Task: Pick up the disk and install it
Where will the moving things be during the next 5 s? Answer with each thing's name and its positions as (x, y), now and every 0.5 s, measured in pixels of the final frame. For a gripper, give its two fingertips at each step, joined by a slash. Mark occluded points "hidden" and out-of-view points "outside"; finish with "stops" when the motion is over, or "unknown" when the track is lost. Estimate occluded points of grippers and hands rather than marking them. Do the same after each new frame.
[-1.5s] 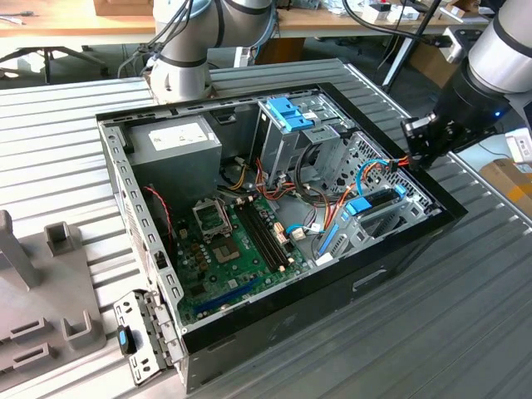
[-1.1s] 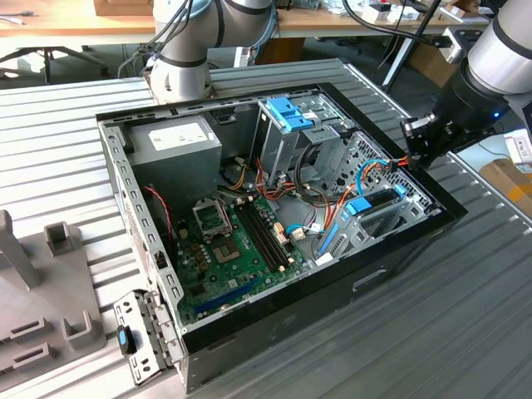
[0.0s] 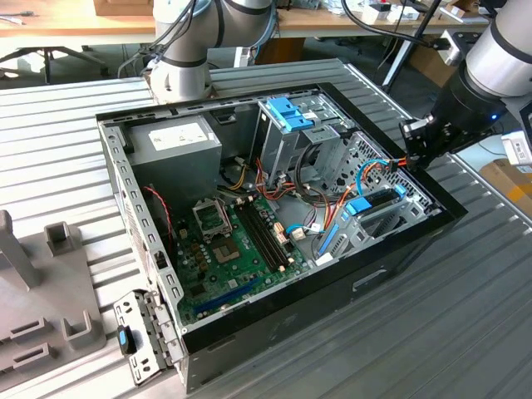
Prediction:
gripper: (420, 162)/(411, 163) (420, 163)/(411, 163) (417, 163)/(414, 163) (417, 163)/(414, 163) (419, 161)/(415, 161) (422, 158)/(418, 158) (425, 158)/(421, 158) (426, 159)/(422, 159) (427, 160)/(423, 160) (427, 161)/(423, 161) (423, 163)/(419, 163)

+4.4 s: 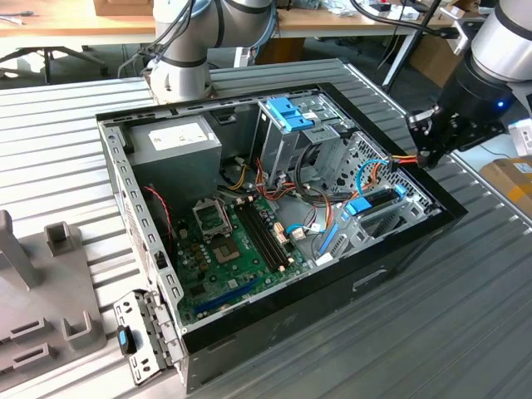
black power cable connector: (421, 159) (418, 161) (418, 163) (419, 164) (421, 166) (422, 169) (422, 173) (419, 175) (417, 176) stops
gripper: (428, 161)/(424, 161) (424, 162)/(420, 162) (422, 164)/(418, 164) (424, 166)/(420, 165) (427, 169)/(422, 168) (427, 170)/(422, 169) (427, 176)/(423, 175) (426, 177)/(422, 176) (421, 179)/(416, 178) stops

